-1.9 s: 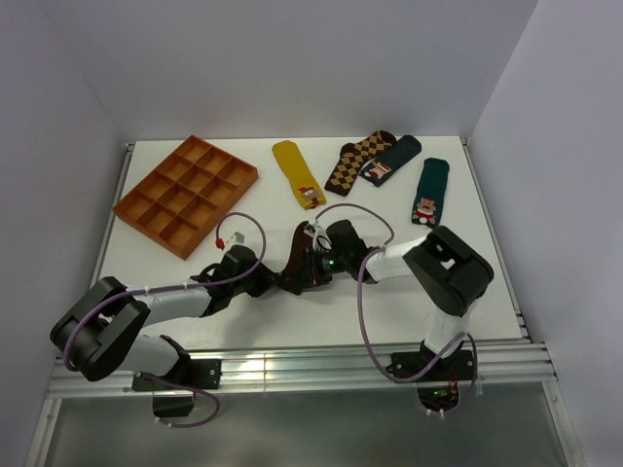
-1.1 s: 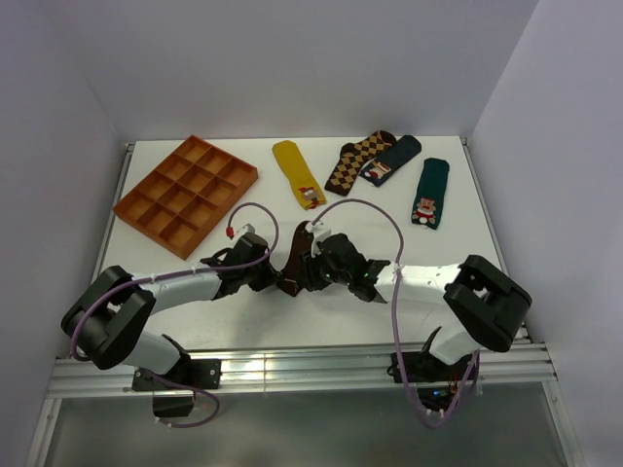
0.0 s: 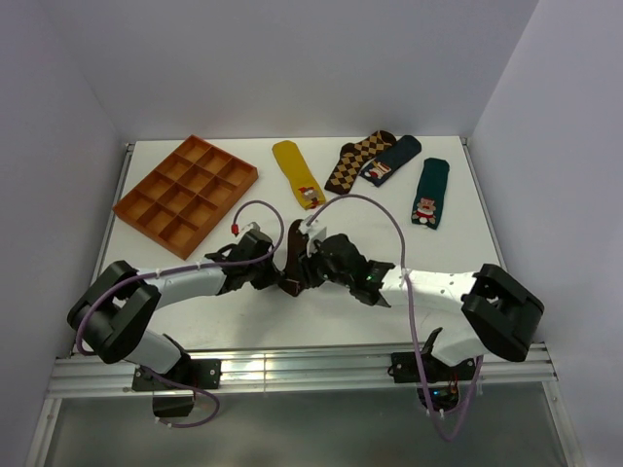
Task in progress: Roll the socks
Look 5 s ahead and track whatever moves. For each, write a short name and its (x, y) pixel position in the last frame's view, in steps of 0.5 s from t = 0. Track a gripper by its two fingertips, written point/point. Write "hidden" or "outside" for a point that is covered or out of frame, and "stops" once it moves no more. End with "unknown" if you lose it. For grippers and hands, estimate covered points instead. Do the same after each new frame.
robot's left gripper: (282, 279)/(282, 278) (282, 279)/(282, 278) (282, 279)/(282, 279) (282, 279)/(282, 279) (283, 279)/(283, 279) (281, 279)/(283, 278) (262, 283)/(280, 270) (262, 288)/(278, 276) (270, 287)/(282, 277) (280, 282)/(283, 279) (285, 280)/(285, 280)
robot's right gripper: (292, 272)/(300, 265) (286, 294)/(293, 285) (282, 293)/(291, 282) (284, 297)/(293, 284) (285, 293)/(292, 284) (289, 287)/(289, 287) (287, 288)/(287, 288) (290, 289)/(290, 289) (289, 290)/(289, 290) (290, 290)/(290, 290) (296, 285)/(300, 285)

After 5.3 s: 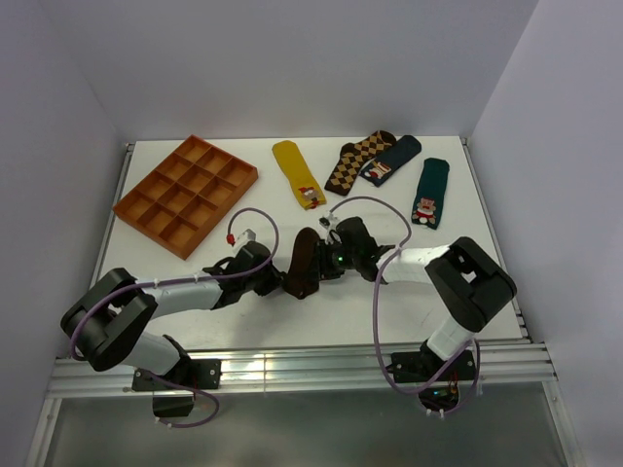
robot's left gripper: (286, 280)/(286, 280) (285, 282)/(285, 281) (287, 281)/(287, 281) (287, 281)/(287, 281) (290, 285)/(290, 285) (293, 289)/(293, 289) (293, 288)/(294, 288) (291, 287)/(291, 287) (290, 288)/(291, 288) (287, 288)/(287, 287) (260, 292)/(279, 281)
robot's right gripper: (303, 276)/(308, 276) (305, 265)/(310, 264) (296, 279)/(305, 272) (305, 272)/(314, 267) (302, 257)/(311, 254) (300, 256)/(309, 253) (305, 260)/(315, 256) (301, 293)/(312, 283) (292, 306)/(302, 294) (294, 300)/(294, 300) (293, 296)/(293, 296)

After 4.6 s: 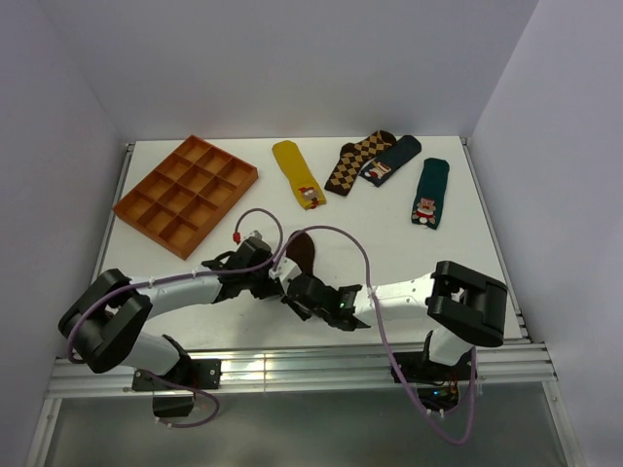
dark brown sock: (300, 268) (295, 269) (294, 273) (293, 273) (292, 272) (288, 272) (283, 273) stops
robot's left gripper: (280, 290)/(287, 287) (255, 289)/(272, 278) (270, 271)/(284, 265) (281, 265)/(283, 264) (277, 263)/(284, 261) (249, 258)/(268, 247) (248, 291)/(264, 277) (258, 285)/(266, 277) (261, 283)/(264, 280) stops
robot's right gripper: (293, 300)/(293, 300) (292, 296)/(292, 296) (291, 301)/(291, 301) (291, 299)/(291, 299) (292, 296)/(292, 296) (290, 293)/(290, 293) (274, 293)/(274, 293) (271, 292)/(271, 292) (273, 285)/(278, 284) (284, 283)/(292, 279) (286, 280)/(295, 275)

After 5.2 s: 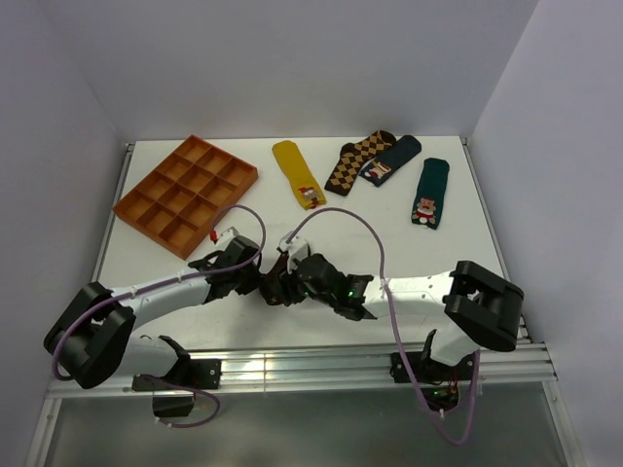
robot's left gripper: (261, 283)/(264, 280) (262, 282)/(265, 280) (260, 283)/(266, 279) (253, 286)/(267, 278) (249, 282)/(263, 271) (255, 267)/(265, 261) (267, 260)/(267, 260) (267, 258)/(267, 258) (266, 257)/(269, 256) (243, 248)/(261, 237) (249, 283)/(265, 270)
robot's right gripper: (273, 288)/(285, 278) (266, 298)/(277, 288) stops

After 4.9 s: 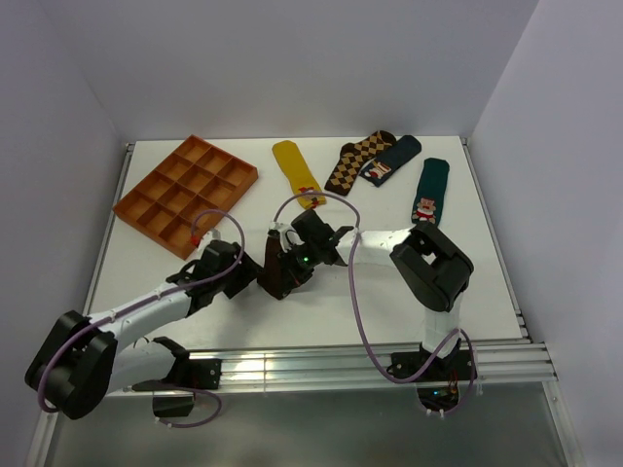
robot's left gripper: (247, 282)/(263, 269) (259, 282)/(271, 274) (267, 278)/(267, 278) (269, 279)/(269, 278) (269, 278)/(269, 278) (269, 278)/(269, 278) (269, 278)/(269, 278) (269, 277)/(269, 277) (257, 266)/(268, 262) (268, 260)/(269, 260) (275, 257)/(275, 257)
robot's right gripper: (281, 291)/(281, 291) (281, 291)/(281, 291) (286, 287)/(290, 284) (284, 293)/(292, 283) (273, 304)/(287, 280) (270, 305)/(279, 286) (268, 305)/(276, 288) (275, 292)/(275, 292) (277, 291)/(277, 291) stops

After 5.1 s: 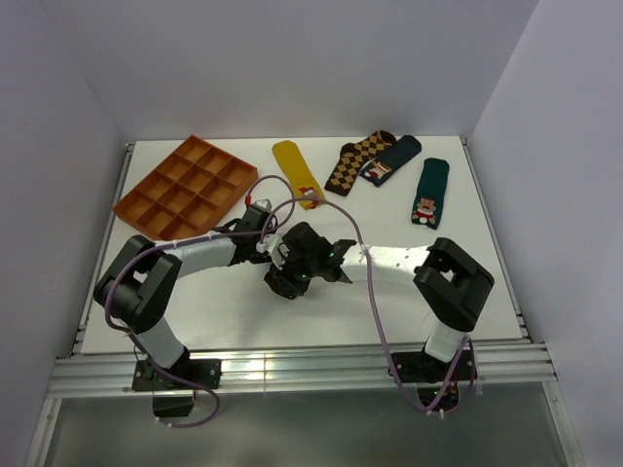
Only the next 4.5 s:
robot's left gripper: (275, 258)/(275, 258) (274, 259)/(274, 259) (268, 261)/(274, 260) (244, 255)/(263, 243) (248, 287)/(264, 273) (258, 282)/(269, 271) (266, 275)/(266, 274) stops
robot's right gripper: (282, 291)/(282, 291) (283, 293)/(283, 293) (285, 289)/(285, 289) (282, 289)/(282, 289) (275, 285)/(275, 285) (272, 281)/(272, 281) (276, 276)/(282, 274) (289, 264)/(300, 256) (266, 297)/(278, 280) (268, 298)/(279, 281)

